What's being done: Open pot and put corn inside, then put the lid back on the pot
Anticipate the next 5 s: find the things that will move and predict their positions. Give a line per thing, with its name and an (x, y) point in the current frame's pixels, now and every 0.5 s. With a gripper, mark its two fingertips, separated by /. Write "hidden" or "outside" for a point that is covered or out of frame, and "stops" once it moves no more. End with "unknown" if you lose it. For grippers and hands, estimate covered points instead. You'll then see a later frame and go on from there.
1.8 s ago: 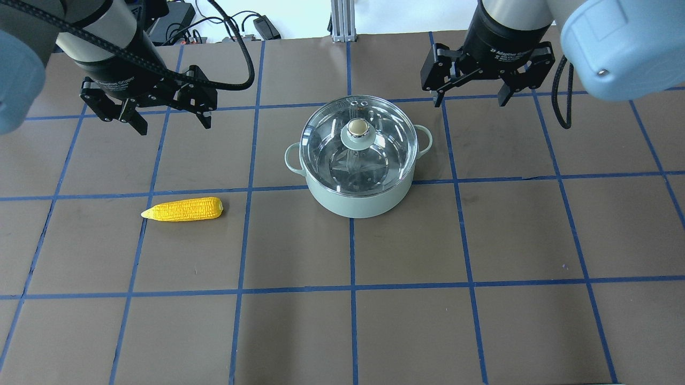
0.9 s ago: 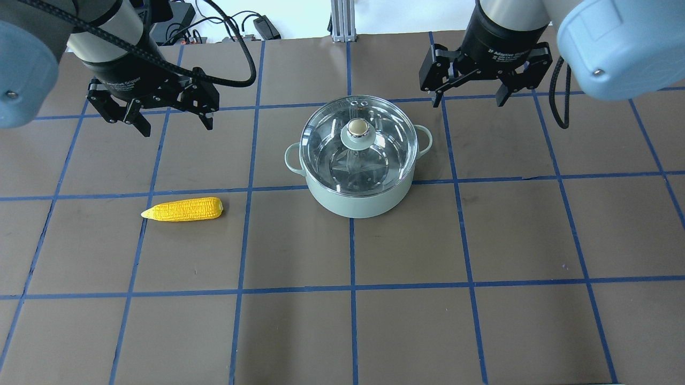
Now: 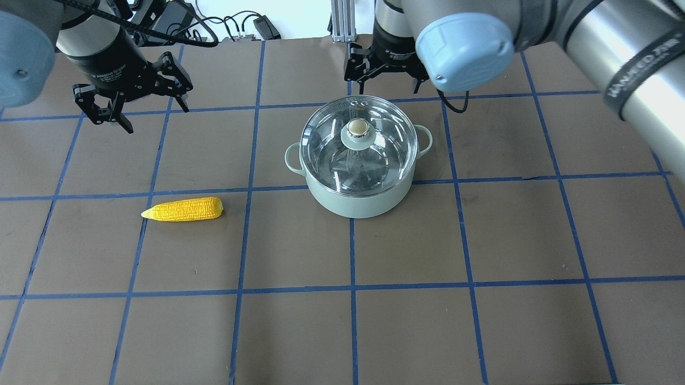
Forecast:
glass pot lid: (359, 145) (359, 145) (359, 145) (359, 145) (357, 145) (360, 136) (367, 121) (442, 118) (476, 129) (480, 133) (481, 134)
robot's left gripper: (133, 128)/(184, 109) (139, 165)/(179, 136) (159, 181)/(190, 149) (171, 188)/(193, 153) (165, 195)/(180, 160) (173, 206)/(180, 172) (179, 219)/(186, 187) (182, 224)/(189, 192) (184, 226)/(191, 195) (191, 217)/(196, 202) (183, 210)/(188, 194)
robot's right gripper: (368, 89)/(417, 88) (343, 101)/(388, 100) (346, 124)/(388, 124) (340, 130)/(380, 130) (345, 131)/(373, 131) (347, 126)/(370, 126) (359, 102)/(384, 102) (435, 88)/(464, 87) (464, 109)/(494, 107) stops

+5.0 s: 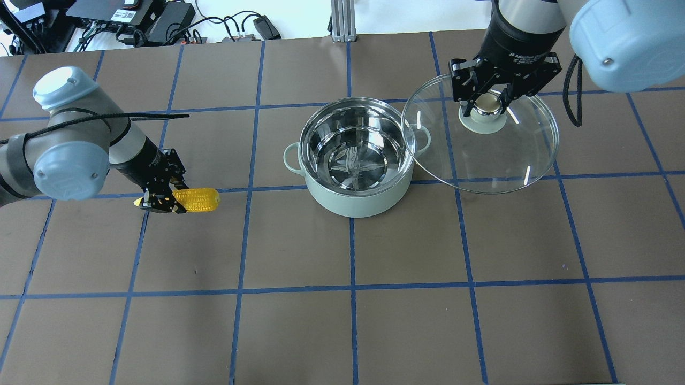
yellow corn cob: (179, 200) (208, 169) (261, 139) (309, 122) (326, 124) (339, 129) (348, 133) (350, 137) (350, 145) (358, 160) (361, 164)
robot's left gripper: (184, 211)/(189, 195) (206, 180)/(209, 167) (269, 149)/(269, 135) (317, 128)/(316, 115) (335, 133)/(334, 122) (348, 134)/(346, 123) (354, 141)/(352, 129) (357, 145)/(355, 134) (353, 148)/(351, 128) (351, 146)/(348, 113) (343, 133)/(346, 95)

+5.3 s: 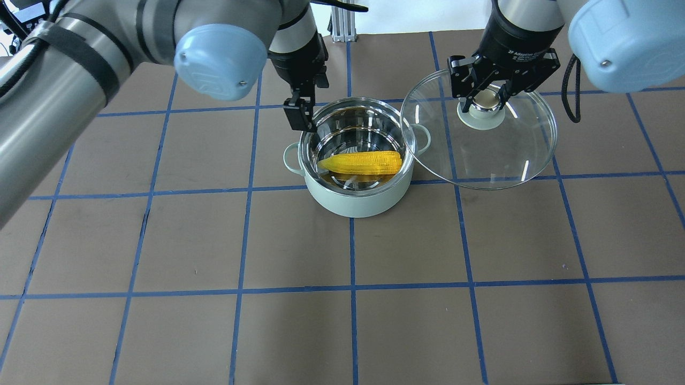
glass pot lid: (478, 129) (430, 115) (385, 110) (360, 129) (357, 140) (356, 141) stops
robot's left gripper: (314, 129)/(323, 88) (244, 131)/(267, 90) (170, 132)/(213, 97) (141, 122)/(194, 97) (138, 111)/(193, 95) (138, 100)/(194, 90) (139, 101)/(195, 93) stops
robot's right gripper: (466, 107)/(496, 104) (440, 93)/(469, 90) (369, 90)/(394, 90) (350, 119)/(374, 119) (348, 124)/(371, 123) (347, 125)/(370, 124) (348, 127)/(371, 126) (349, 126)/(372, 126) (348, 126)/(371, 126) (348, 131)/(371, 130) (346, 133)/(369, 132)

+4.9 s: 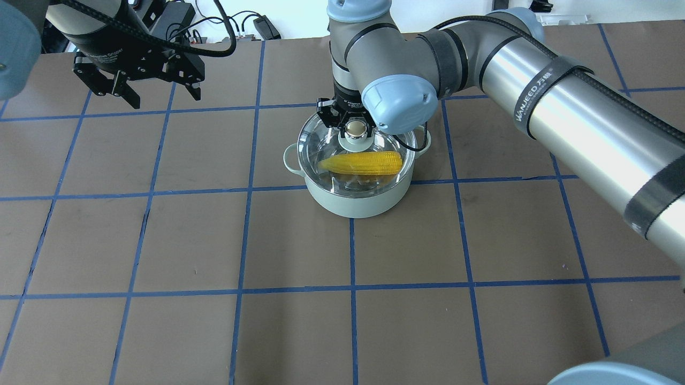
robot's right gripper: (347, 133)/(370, 133) (345, 129)/(368, 129) (345, 130)/(368, 129) (346, 131)/(368, 130) (345, 131)/(368, 130) (346, 130)/(369, 130) (348, 129)/(371, 128) (347, 130)/(371, 129) (340, 127)/(377, 125) (364, 111)/(411, 111) (422, 99)/(476, 103)

